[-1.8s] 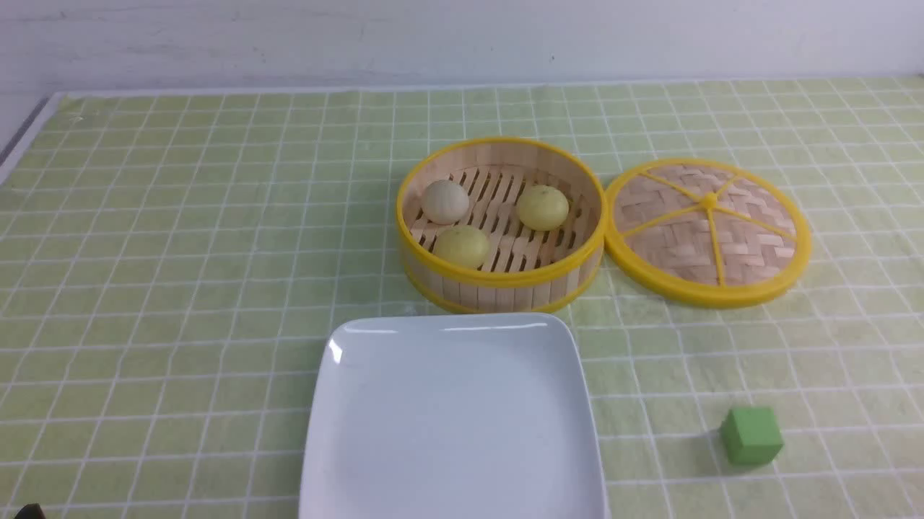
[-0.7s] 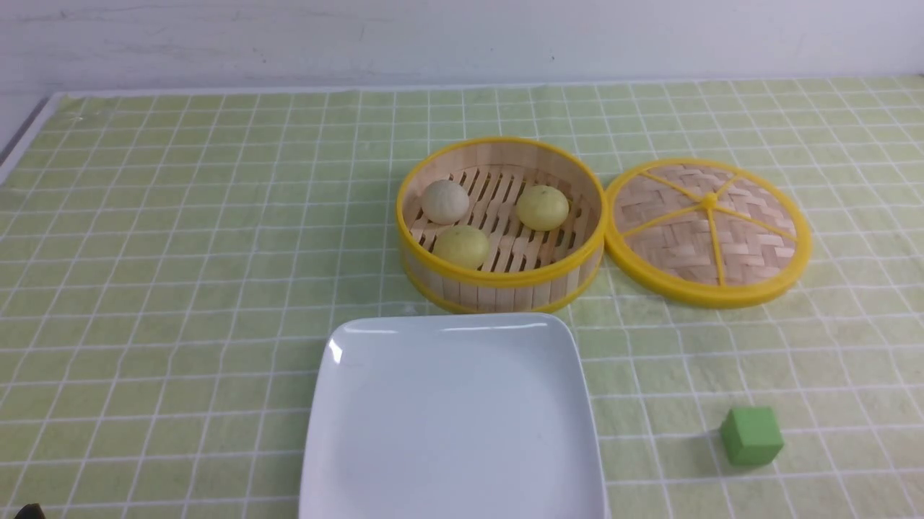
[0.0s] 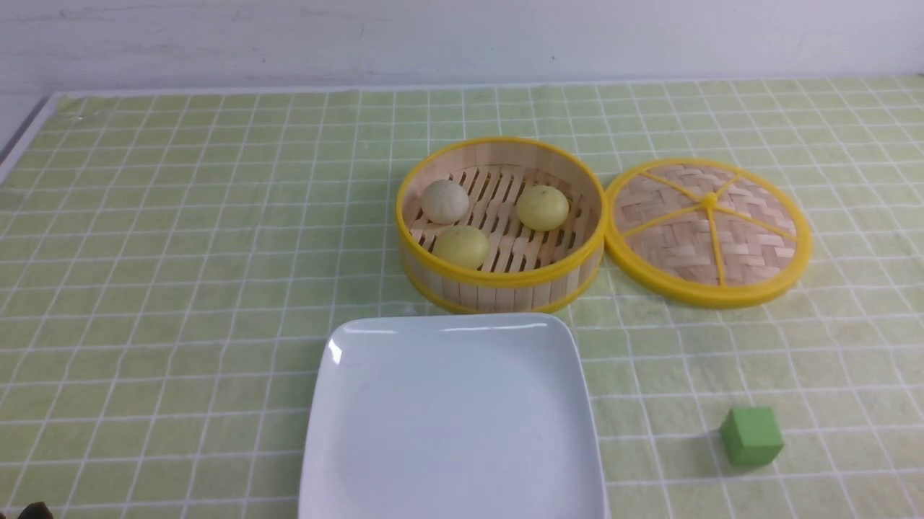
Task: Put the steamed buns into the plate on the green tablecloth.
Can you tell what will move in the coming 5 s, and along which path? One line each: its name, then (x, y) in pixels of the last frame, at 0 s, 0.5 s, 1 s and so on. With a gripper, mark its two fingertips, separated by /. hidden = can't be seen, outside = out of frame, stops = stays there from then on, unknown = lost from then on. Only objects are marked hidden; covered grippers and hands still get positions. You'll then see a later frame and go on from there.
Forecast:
yellow steamed bun: (541, 208) (541, 208) (541, 208) (541, 208) (542, 208) (544, 211) (546, 287) (540, 408) stops
robot's left gripper: outside outside/(120, 497) (116, 476)/(116, 476) outside outside outside outside outside/(178, 514) (151, 499)/(170, 492) (300, 350)/(300, 350) (440, 218)/(478, 218)
robot's right gripper: outside outside outside (702, 326)/(707, 325) (551, 194)/(585, 187) (546, 203)/(554, 202) (545, 266)/(548, 264) (518, 395)/(553, 377) (750, 316)/(750, 316) (869, 461)/(870, 460) (851, 451)/(852, 450)

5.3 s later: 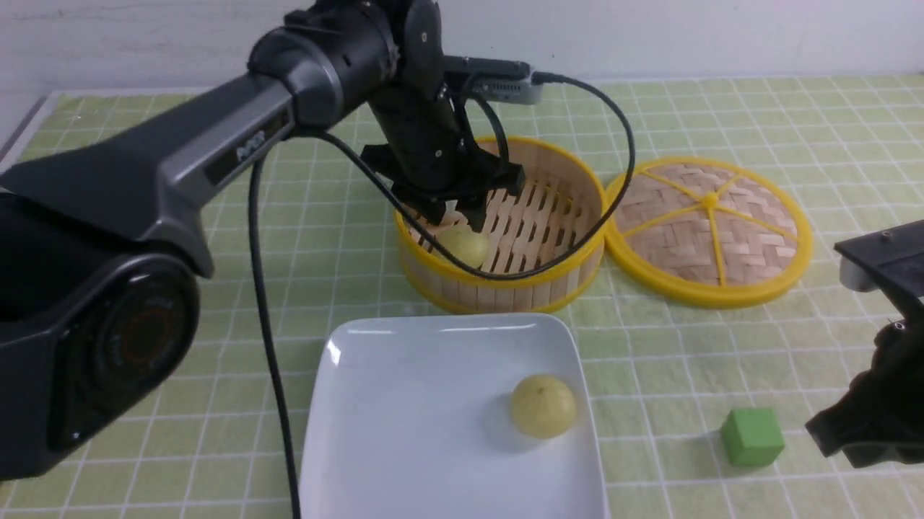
yellow steamed bun: (461, 248) (443, 284) (426, 320) (425, 377) (424, 388) stops
white steamed bun: hidden hidden hidden hidden (445, 200) (441, 145) (437, 75) (437, 108) (445, 296) (449, 447) (444, 446)
robot's left gripper: (445, 216)/(483, 222) (464, 220)/(466, 220) (421, 300)/(424, 301) (414, 330)/(459, 337) (436, 164)/(494, 164) (429, 188)/(461, 189) (460, 68)/(463, 68) (411, 223)/(416, 223) (429, 436)/(450, 440) (422, 410)/(476, 416) (428, 410)/(469, 415)
robot's right gripper: (849, 450)/(851, 450) (846, 448)/(849, 447) (839, 440)/(844, 438) (833, 435)/(841, 432) (829, 430)/(838, 427) (818, 428)/(831, 424) (814, 430)/(828, 426) (812, 431)/(828, 426) (810, 431)/(827, 425) outside outside

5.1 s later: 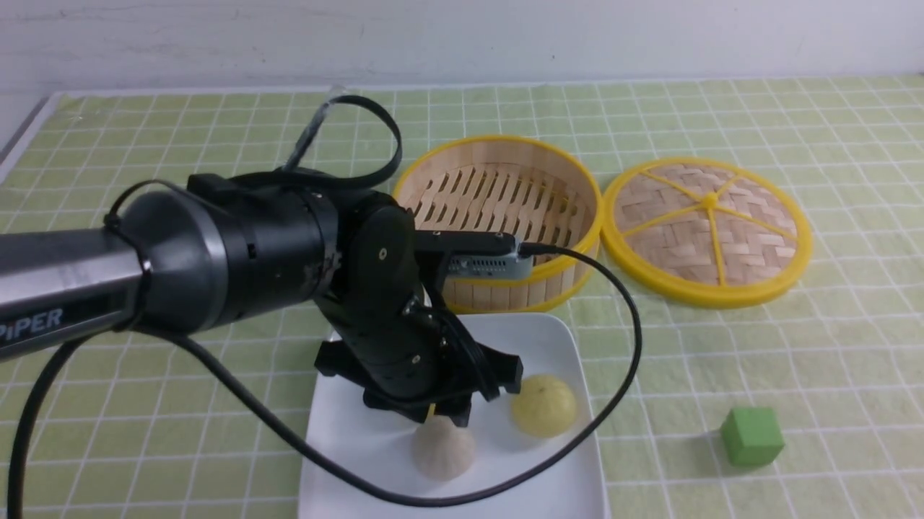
robot's left gripper: (429, 411)/(467, 415) (433, 411)/(462, 414) (427, 411)/(456, 415) (394, 362)/(424, 368) (218, 339)/(238, 343) (127, 417)/(127, 417) (141, 454)/(142, 454) (38, 518)/(41, 518) outside outside outside

